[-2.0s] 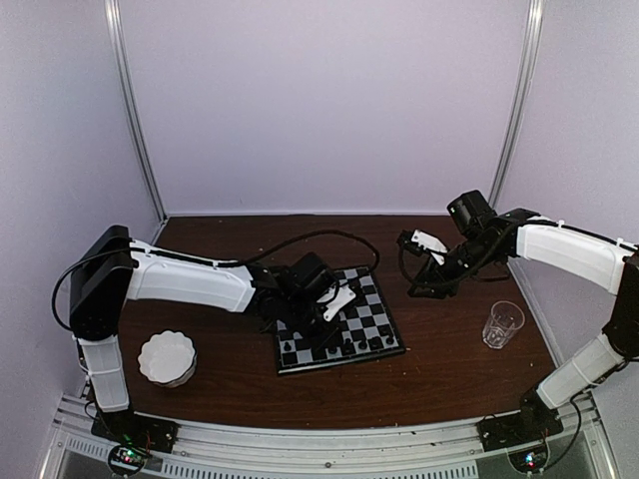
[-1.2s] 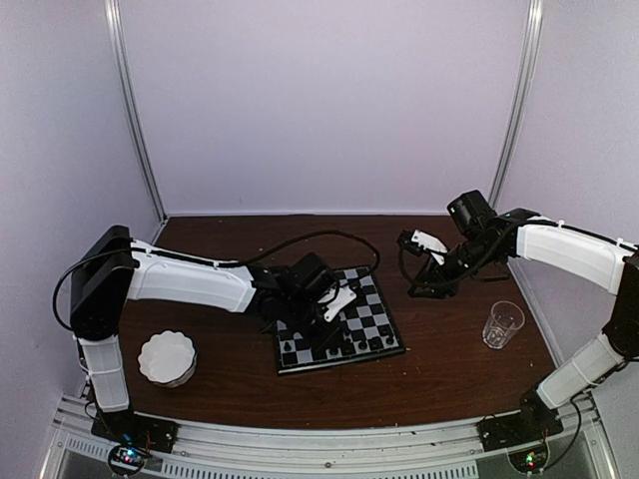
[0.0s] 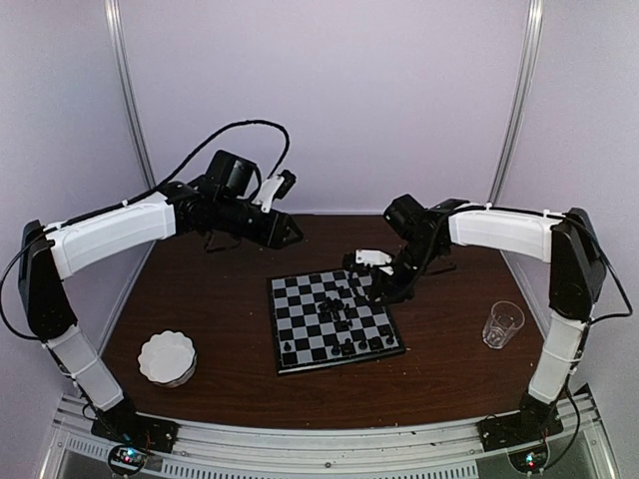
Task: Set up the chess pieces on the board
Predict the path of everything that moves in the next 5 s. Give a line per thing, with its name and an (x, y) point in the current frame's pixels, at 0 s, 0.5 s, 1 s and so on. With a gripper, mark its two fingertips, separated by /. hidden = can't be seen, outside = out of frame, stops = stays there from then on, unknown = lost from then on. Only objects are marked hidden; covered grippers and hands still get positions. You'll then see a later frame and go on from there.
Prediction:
black pawn: (349, 323) (349, 323) (349, 323) (349, 323) (349, 323) (349, 320) (356, 294) (363, 283) stops
left gripper: (299, 241)/(304, 235) (290, 248)/(295, 243) (287, 250)/(292, 245) (287, 250)/(292, 245) (287, 250)/(292, 245) (289, 251)/(294, 246) (306, 255)/(310, 248) (345, 277)/(349, 268) (363, 283)/(365, 274) (364, 282)/(366, 276) (362, 284)/(365, 279)
right gripper: (370, 306)/(365, 300) (358, 321)/(353, 315) (351, 326)/(347, 320) (351, 326)/(346, 320) (351, 325)/(346, 320) (350, 321)/(346, 317) (358, 296)/(355, 292) (365, 285)/(362, 281) (368, 282)/(366, 278) (368, 283)/(366, 276) (405, 286)/(403, 279)

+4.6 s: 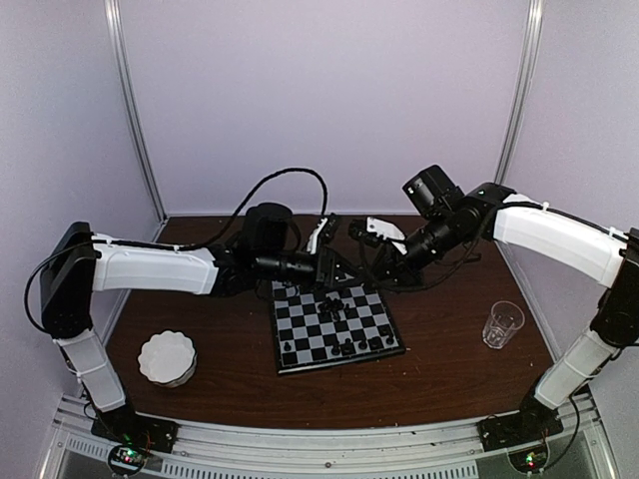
black pawn: (365, 279) (363, 283) (369, 307) (368, 323) (368, 330) stops
left gripper: (364, 281)/(366, 276) (361, 285)/(365, 280) (367, 308)/(372, 303) (366, 323)/(372, 319) (366, 330)/(372, 326) (366, 332)/(373, 327) (366, 331)/(376, 325) (359, 319)/(369, 313) (312, 281)/(320, 276) (304, 281)/(312, 276) (303, 274)/(310, 269)
right gripper: (368, 283)/(366, 275) (411, 286)/(408, 280) (430, 290)/(426, 284) (430, 288)/(426, 282) (430, 287)/(426, 281) (429, 287)/(425, 281) (429, 287)/(425, 281) (425, 288)/(421, 282) (397, 294)/(393, 288) (357, 293)/(352, 288) (346, 292)/(340, 287)

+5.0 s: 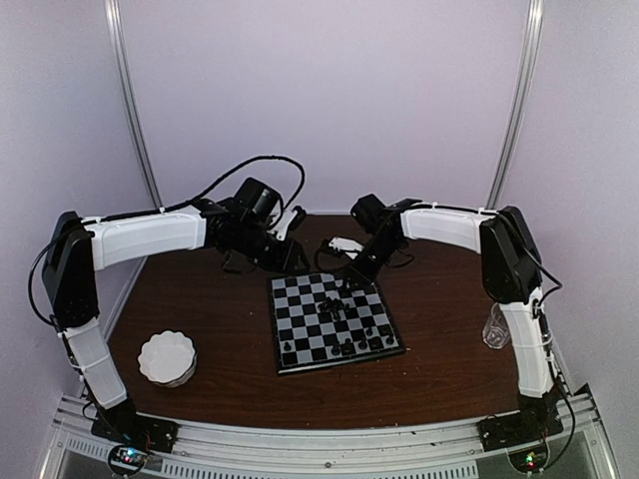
black pawn: (340, 290) (340, 290) (340, 290) (337, 263) (336, 264) (335, 266) (335, 264) (334, 263) (334, 264) (334, 264) (335, 275)
left gripper: (303, 273)/(310, 268) (301, 272)/(308, 267) (301, 272)/(308, 267) (314, 264)/(321, 257) (325, 262)/(331, 251) (330, 263)/(335, 252) (334, 267)/(336, 258) (334, 266)/(336, 261) (334, 266)/(336, 261) (334, 266)/(336, 261) (333, 277)/(337, 272)
right gripper: (345, 292)/(339, 287) (343, 292)/(337, 287) (343, 292)/(338, 287) (340, 265)/(337, 261) (339, 266)/(336, 262) (338, 268)/(335, 264) (338, 266)/(335, 262) (337, 266)/(334, 261) (338, 269)/(335, 262) (338, 272)/(336, 264) (371, 268)/(368, 262)

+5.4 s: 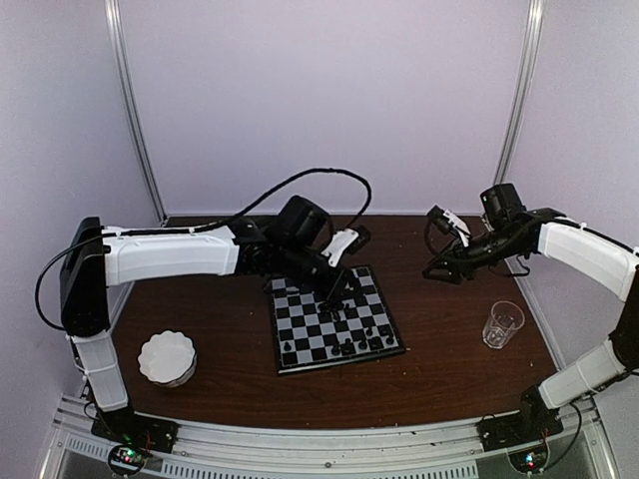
black pawn: (352, 294) (354, 314) (356, 326) (357, 332) stops
left gripper: (350, 295)/(355, 290) (352, 314)/(358, 310) (354, 326)/(360, 322) (354, 332)/(360, 328) (354, 332)/(362, 328) (353, 323)/(362, 318) (315, 284)/(324, 279) (292, 256)/(299, 251) (285, 250)/(292, 244) stops
right gripper: (425, 278)/(422, 271) (427, 276)/(423, 269) (427, 275)/(423, 268) (426, 275)/(422, 268) (426, 275)/(422, 268) (426, 275)/(422, 268) (395, 281)/(391, 276) (361, 299)/(356, 294) (352, 307)/(346, 302) stops

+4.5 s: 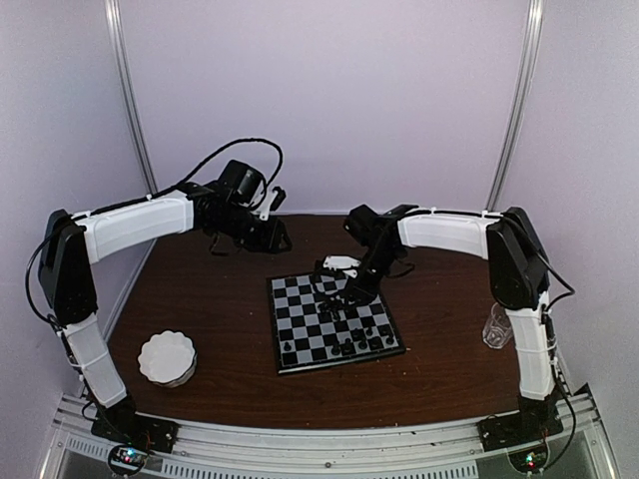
black pawn: (346, 308) (346, 308) (351, 302) (341, 322) (340, 332) (342, 335) stops
right gripper: (349, 307)/(343, 303) (348, 306)/(343, 303) (353, 301)/(349, 298) (343, 321)/(339, 318) (342, 331)/(338, 328) (344, 334)/(340, 331) (346, 336)/(341, 332) (346, 335)/(340, 331) (346, 314)/(340, 309) (346, 298)/(340, 293) (345, 297)/(339, 292)

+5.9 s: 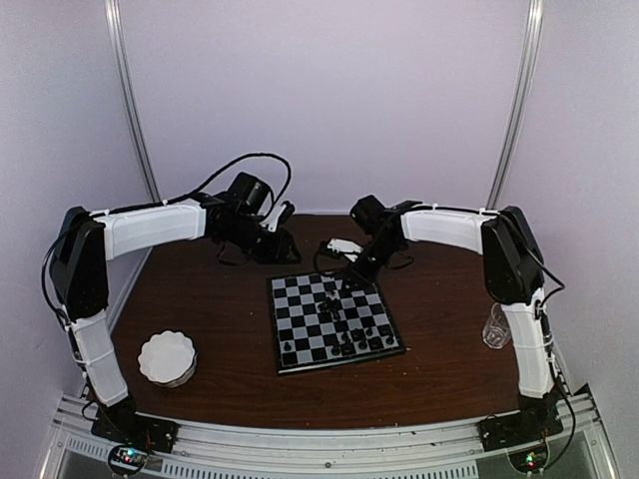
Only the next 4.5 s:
black pawn: (336, 303) (336, 303) (336, 303) (336, 303) (336, 303) (336, 303) (336, 304) (328, 325) (328, 336) (329, 339)
right gripper: (344, 292)/(338, 287) (341, 298)/(335, 293) (341, 298)/(335, 294) (339, 301)/(333, 297) (339, 303)/(334, 300) (339, 303)/(334, 300) (338, 304)/(334, 300) (330, 325)/(326, 321) (330, 336)/(326, 332) (332, 339)/(327, 335)

